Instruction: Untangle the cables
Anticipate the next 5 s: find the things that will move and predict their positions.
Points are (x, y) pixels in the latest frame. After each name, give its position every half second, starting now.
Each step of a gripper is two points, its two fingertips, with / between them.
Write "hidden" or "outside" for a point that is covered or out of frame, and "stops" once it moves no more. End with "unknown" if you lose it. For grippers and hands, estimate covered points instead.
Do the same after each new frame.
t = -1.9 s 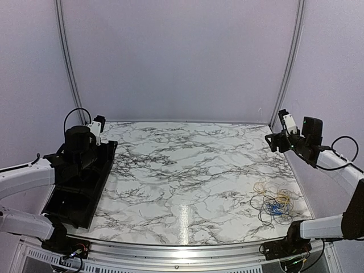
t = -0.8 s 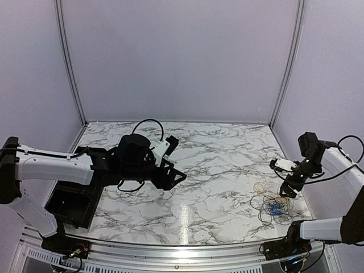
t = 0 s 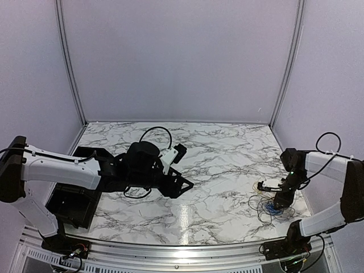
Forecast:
tangled bundle of black, blue and yellow cables: (272, 206) (231, 207) (216, 208) (202, 209) (198, 209) stops
yellow cable: (260, 188) (227, 187) (208, 188) (189, 189) (185, 189) (186, 186) (190, 167) (192, 163) (196, 160) (204, 157) (233, 111)
pale yellow cable with black sleeve: (280, 198) (238, 196) (220, 196) (202, 195) (198, 195) (198, 195) (197, 192) stops
robot's left gripper: (181, 176)/(193, 186) (158, 178)/(168, 184) (143, 173)/(157, 180) (157, 182)/(168, 188) (170, 182)/(179, 187) (180, 182)/(180, 182) (180, 146)/(181, 147) (185, 146)/(185, 146) (187, 146)/(187, 146) (189, 157)/(192, 158) (184, 173)/(187, 174)
robot's right gripper: (275, 208)/(277, 201) (230, 202)/(230, 201) (211, 198)/(208, 187) (223, 175)/(224, 166) (223, 174)/(224, 166) (223, 174)/(225, 166) (219, 147)/(220, 137) (198, 148)/(196, 134) (194, 143)/(194, 143) (200, 145)/(200, 144) (236, 84)/(236, 84)

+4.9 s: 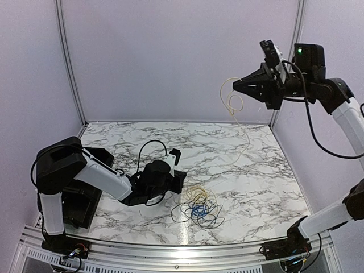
yellow cable: (234, 108) (224, 138) (216, 164) (216, 169) (215, 169) (210, 163) (204, 157) (199, 152) hidden (90, 155) (90, 160)
robot's left gripper: (184, 174)/(186, 175) (171, 162)/(185, 166) (178, 147)/(188, 156) (199, 159)/(206, 168) (209, 162)/(209, 162) (199, 153)/(199, 154) (199, 144)/(199, 144) (181, 138)/(181, 138) (112, 128)/(112, 128) (81, 134)/(81, 134) (82, 147)/(82, 147)
robot's right gripper: (233, 87)/(233, 87) (224, 124)/(224, 124) (219, 151)/(219, 151) (218, 154)/(218, 154) (218, 156)/(218, 156) (223, 149)/(224, 140) (221, 156)/(223, 145) (216, 167)/(218, 157) (215, 169)/(218, 159) stops

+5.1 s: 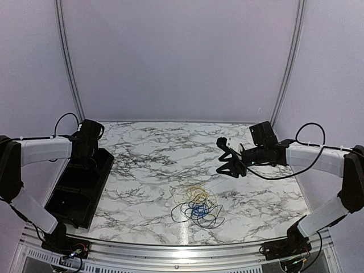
pale yellow cable with black sleeve: (196, 192) (196, 192) (196, 192) (196, 192) (195, 195) (195, 197) (195, 197) (193, 191) (193, 187) (199, 179) (203, 167)
robot's left gripper: (84, 148)/(84, 148) (85, 154)/(85, 154) (82, 144)/(93, 142) (156, 141)/(162, 147) (174, 163)/(182, 170) (183, 179)/(190, 182) (193, 185)/(194, 185) (197, 169)/(197, 169) (197, 170)/(197, 170) (190, 153)/(196, 157) (196, 152)/(203, 156)
robot's right gripper: (217, 171)/(219, 160) (216, 170)/(219, 159) (215, 172)/(218, 160) (204, 182)/(205, 172) (195, 200)/(195, 192) (209, 178)/(210, 169) (212, 175)/(213, 166) (208, 167)/(208, 151) (200, 174)/(199, 169) (204, 155)/(204, 155) (205, 142)/(205, 142)

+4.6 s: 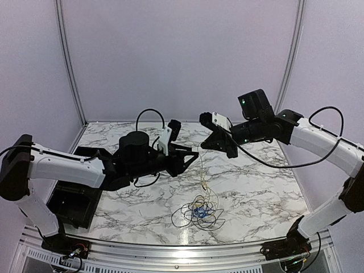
pale yellow cable with black sleeve: (203, 175) (203, 163) (203, 152) (205, 147) (208, 141) (217, 119) (233, 83) (223, 94) (230, 146) (228, 156) (226, 161)
robot's left gripper: (191, 150)/(197, 154) (198, 157)/(205, 160) (192, 169)/(198, 172) (190, 183)/(196, 185) (190, 171)/(205, 182) (210, 165)/(221, 171) (219, 196)/(222, 199) (212, 198)/(218, 203) (201, 173)/(212, 181) (208, 158)/(219, 160) (222, 179)/(228, 180)
robot's right gripper: (203, 146)/(203, 146) (205, 138)/(205, 138) (208, 112)/(208, 112) (222, 88)/(222, 88) (219, 108)/(219, 108) (221, 107)/(221, 107) (248, 46)/(248, 46) (239, 68)/(239, 68) (229, 115)/(229, 115) (230, 141)/(230, 141) (233, 137)/(233, 137)

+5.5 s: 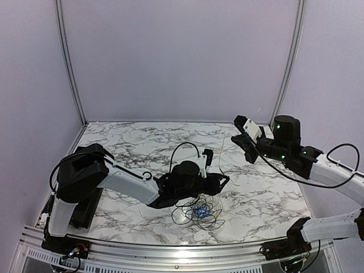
pale yellow cable with black sleeve: (226, 161) (225, 161) (222, 161) (221, 161) (224, 162) (222, 158) (201, 148) (168, 134) (112, 131) (101, 130) (103, 130)
robot's left gripper: (221, 178)/(228, 179) (206, 183)/(217, 185) (224, 175)/(228, 175) (217, 178)/(224, 176) (218, 178)/(225, 176) (222, 173)/(222, 173) (198, 137)/(198, 137) (164, 128)/(164, 128) (112, 126)/(112, 126) (96, 119)/(96, 119) (102, 123)/(103, 123)
robot's right gripper: (233, 139)/(233, 139) (232, 139)/(232, 139) (231, 141)/(231, 141) (231, 141)/(231, 141) (231, 141)/(231, 141) (231, 142)/(231, 142) (223, 164)/(225, 161) (222, 165)/(224, 159) (224, 164)/(226, 158) (223, 167)/(226, 161) (222, 175)/(225, 170)

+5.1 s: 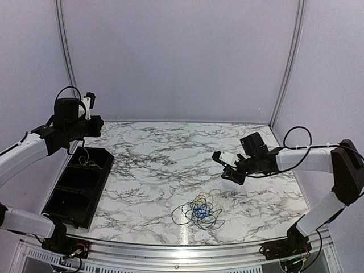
pale yellow cable with black sleeve: (103, 130) (98, 144) (92, 156) (93, 159) stops
robot's left gripper: (102, 122)/(102, 122) (96, 136)/(96, 136) (88, 147)/(88, 147) (87, 155)/(87, 155) (92, 158)/(92, 158) (92, 162)/(92, 162) (87, 151)/(94, 150) (81, 150)/(90, 150) (79, 151)/(88, 150) (84, 157)/(85, 157) (77, 150)/(85, 151)

